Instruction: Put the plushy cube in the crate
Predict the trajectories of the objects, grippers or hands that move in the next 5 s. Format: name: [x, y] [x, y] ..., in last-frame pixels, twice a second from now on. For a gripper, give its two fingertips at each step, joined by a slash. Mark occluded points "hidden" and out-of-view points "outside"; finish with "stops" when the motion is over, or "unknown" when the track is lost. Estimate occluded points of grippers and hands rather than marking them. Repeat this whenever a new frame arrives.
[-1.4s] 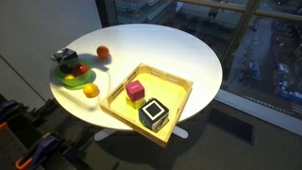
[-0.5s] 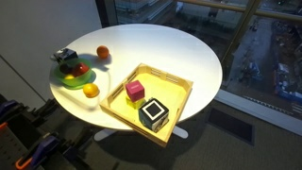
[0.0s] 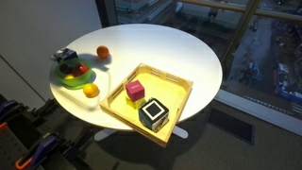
gripper: outside outside outside outside outside outside [59, 2]/outside [62, 9]/[46, 7] [62, 11]/[46, 9] [62, 11]/[46, 9] [58, 15]/[42, 14]

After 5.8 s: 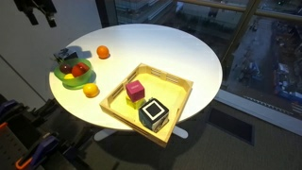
gripper: [53, 28]/[37, 26] [56, 36]/[40, 34] [57, 43]/[42, 39] [58, 46]/[45, 42] [64, 47]/[51, 43] [65, 49]/[53, 46] [67, 50]/[55, 48] [67, 50]/[55, 48] [67, 51]/[55, 48] stops

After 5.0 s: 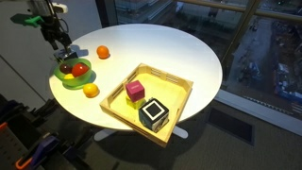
black and white plush cube with picture print: [67, 57] [67, 57] [67, 57] [66, 57] [66, 58] [69, 57] [73, 55] [75, 49] [76, 44] [78, 42] [79, 42]
gripper: [69, 53]/[57, 50] [69, 53]/[58, 50] [69, 55]/[58, 52] [69, 57]/[58, 54] [68, 59]/[59, 57] [68, 57]/[64, 57] [71, 55]/[69, 54] [72, 48]/[70, 47] [73, 42]/[71, 42] [75, 39]/[73, 39] [76, 39]/[74, 38]

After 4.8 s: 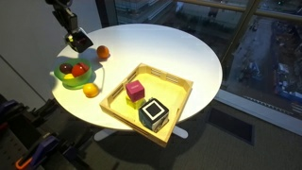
black and white plush cube with picture print: [79, 41] [80, 43] [82, 46] [87, 43] [91, 39] [96, 35] [107, 38] [118, 41] [130, 45] [145, 50] [154, 58]
gripper: [76, 39]/[74, 38] [76, 41]/[74, 40] [78, 44]/[76, 42] [78, 44]/[76, 42] [80, 42]/[78, 41] [91, 34]/[90, 32] [102, 29]/[100, 28] [110, 36]/[108, 34] [127, 42]/[125, 41] [142, 47]/[141, 45] [153, 57]/[151, 54]

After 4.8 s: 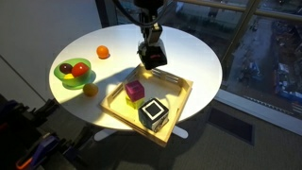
black and white plush cube with picture print: [152, 55] [157, 63] [157, 71] [155, 77] [156, 85] [158, 93] stops
gripper: [150, 52]/[148, 50] [155, 61]/[154, 59] [154, 69]/[153, 67] [150, 76]/[149, 73] [152, 78]/[146, 67] [149, 66]/[141, 54] [140, 53]/[132, 42] [126, 39]/[116, 29] [114, 28]/[103, 20] [108, 14]/[95, 8] [101, 4]/outside

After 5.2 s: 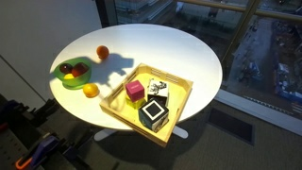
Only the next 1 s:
gripper: [94, 0]/outside outside outside

